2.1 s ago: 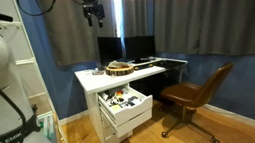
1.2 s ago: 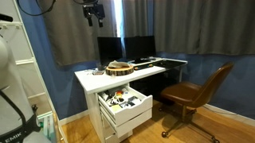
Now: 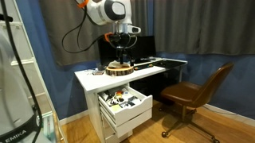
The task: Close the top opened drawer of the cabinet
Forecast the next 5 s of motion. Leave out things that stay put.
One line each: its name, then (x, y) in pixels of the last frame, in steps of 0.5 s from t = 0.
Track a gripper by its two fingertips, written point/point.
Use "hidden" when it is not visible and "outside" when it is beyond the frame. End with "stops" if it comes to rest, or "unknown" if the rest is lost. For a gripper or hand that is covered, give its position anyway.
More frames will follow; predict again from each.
gripper: (132, 66)/(123, 64) (139, 82)/(130, 79) (145, 91)/(135, 87) (145, 90)/(135, 86) (146, 93)/(136, 89) (150, 103)/(141, 98) (152, 109)/(144, 105) (150, 109)/(148, 107) (146, 106)/(146, 106) (147, 103)/(147, 103) (141, 101)/(141, 101)

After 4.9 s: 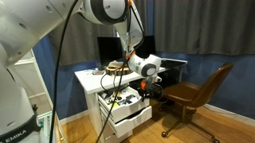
white drawer with cables and yellow notes: (123, 102) (120, 99) (119, 98) (118, 97) (118, 97) (117, 97) (116, 96) (115, 94) (113, 93) stops
gripper: (143, 102)/(143, 102) (136, 101)/(136, 101) (133, 98)/(133, 98) (133, 98)/(133, 98) (134, 99)/(134, 99) (135, 99)/(135, 99) (134, 98)/(134, 98) (127, 93)/(127, 93) (126, 92)/(126, 92) (125, 91)/(125, 92) (124, 91)/(124, 91)

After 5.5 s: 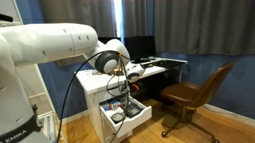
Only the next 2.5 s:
gripper: (122, 91)/(122, 91) (123, 92)/(123, 92) (130, 90)/(128, 90) (132, 89)/(125, 88) (130, 86)/(120, 83) (127, 80)/(117, 78)

